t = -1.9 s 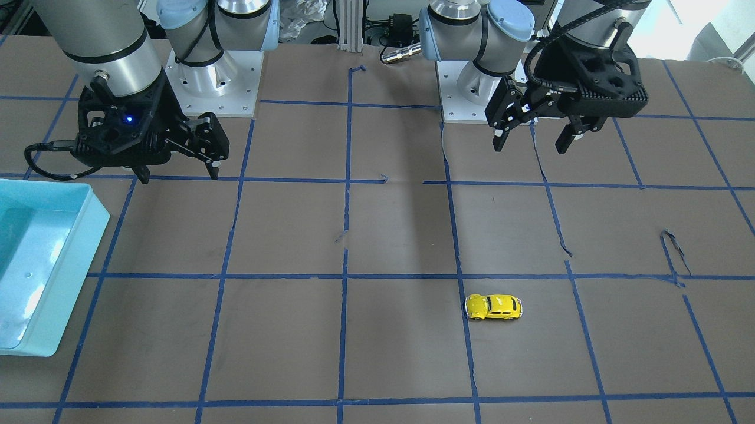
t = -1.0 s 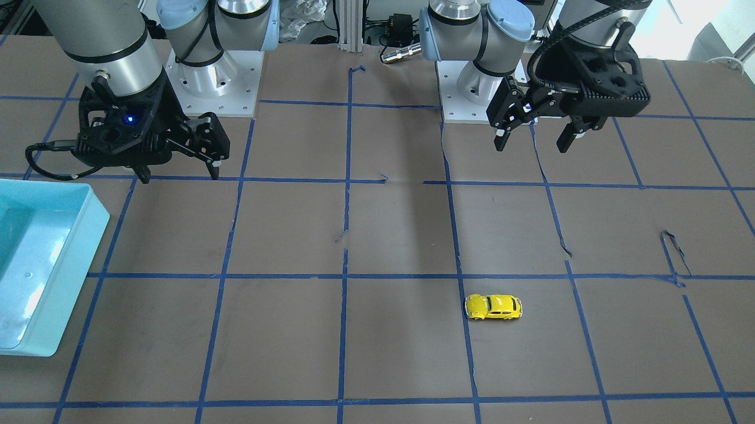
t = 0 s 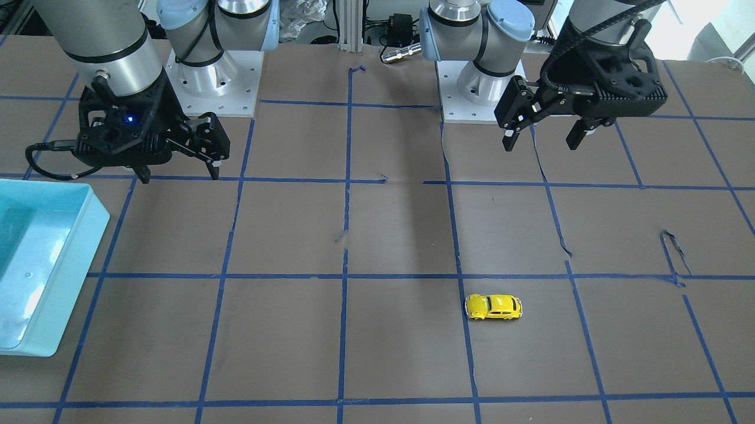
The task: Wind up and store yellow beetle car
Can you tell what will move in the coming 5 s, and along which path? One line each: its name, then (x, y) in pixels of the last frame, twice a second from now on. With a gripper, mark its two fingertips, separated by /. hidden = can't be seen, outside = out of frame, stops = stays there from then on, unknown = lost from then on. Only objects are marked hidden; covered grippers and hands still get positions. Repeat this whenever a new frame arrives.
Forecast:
robot's left gripper: (566, 145)/(508, 147) (565, 144)/(507, 146) (565, 146)/(506, 146) (555, 196)/(499, 178) (538, 273)/(494, 242) (516, 307)/(491, 269) (506, 320)/(492, 283) (499, 325)/(490, 290) (499, 327)/(491, 297) (496, 321)/(491, 299) (502, 317)/(497, 298)

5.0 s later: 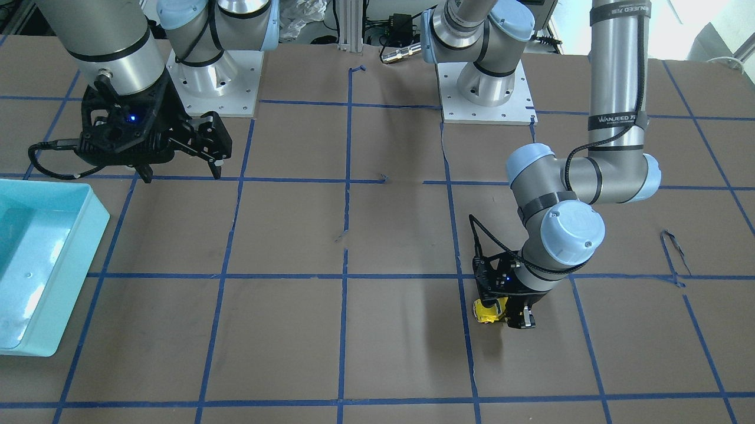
yellow beetle toy car: (501, 310) (516, 310) (527, 309) (537, 307) (548, 306) (558, 305) (560, 304) (468, 304) (339, 304) (222, 305) (110, 305)
robot's left gripper: (501, 317)/(496, 298) (516, 317)/(510, 298) (528, 317)/(523, 298) (538, 314)/(534, 295) (548, 314)/(543, 295) (559, 313)/(554, 294) (567, 312)/(562, 293) (575, 323)/(563, 282) (566, 318)/(551, 278) (553, 291)/(526, 251) (541, 250)/(499, 214)

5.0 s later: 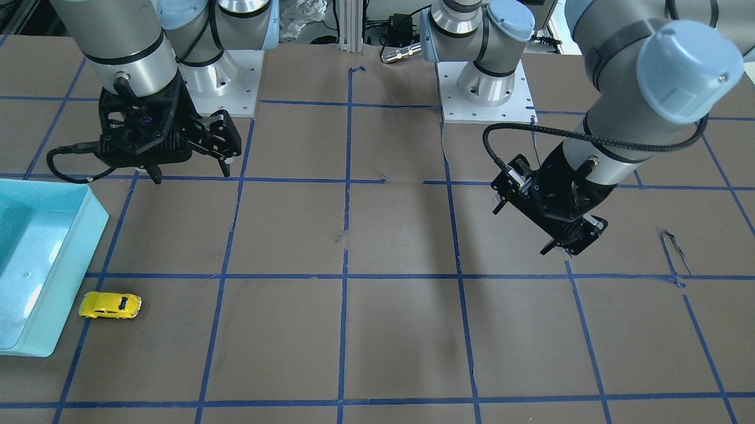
yellow beetle toy car: (110, 305) (110, 305) (110, 305) (110, 305) (110, 305) (110, 305) (110, 305) (110, 305) (103, 301) (94, 295) (84, 289)
robot's left gripper: (541, 252)/(500, 215) (547, 204)/(494, 176) (568, 159)/(507, 144) (574, 154)/(513, 151) (575, 164)/(515, 167) (569, 160)/(510, 162) (573, 158)/(513, 161) stops
robot's right gripper: (224, 172)/(162, 178) (217, 170)/(156, 187) (185, 170)/(137, 208) (129, 182)/(100, 229) (111, 215)/(94, 261) (106, 252)/(89, 298) (107, 283)/(91, 328) (117, 284)/(102, 326) (116, 297)/(108, 318) (115, 296)/(107, 318) (90, 279)/(80, 303)

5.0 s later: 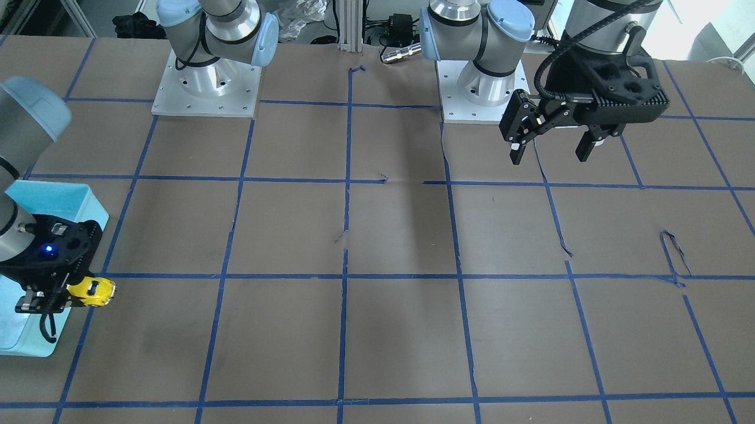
yellow beetle toy car: (85, 290) (56, 268) (26, 247) (16, 236) (24, 241) (26, 246) (29, 250) stops
robot's right gripper: (91, 280)/(81, 304) (37, 257)/(22, 281) (17, 230)/(1, 252) (19, 226)/(5, 245) (31, 235)/(20, 254) (35, 232)/(18, 258) (29, 222)/(2, 261) outside outside outside (78, 126)/(34, 174)

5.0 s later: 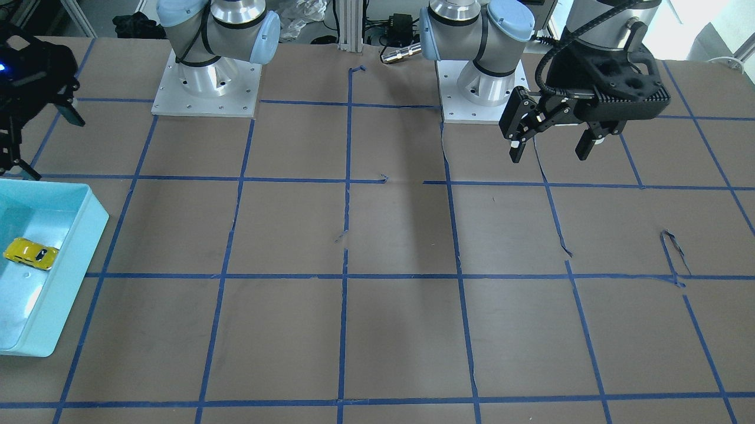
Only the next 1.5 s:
robot's right gripper: (73, 125)/(31, 174) (180, 140)/(120, 173) (225, 158)/(160, 173) (205, 168)/(140, 166)

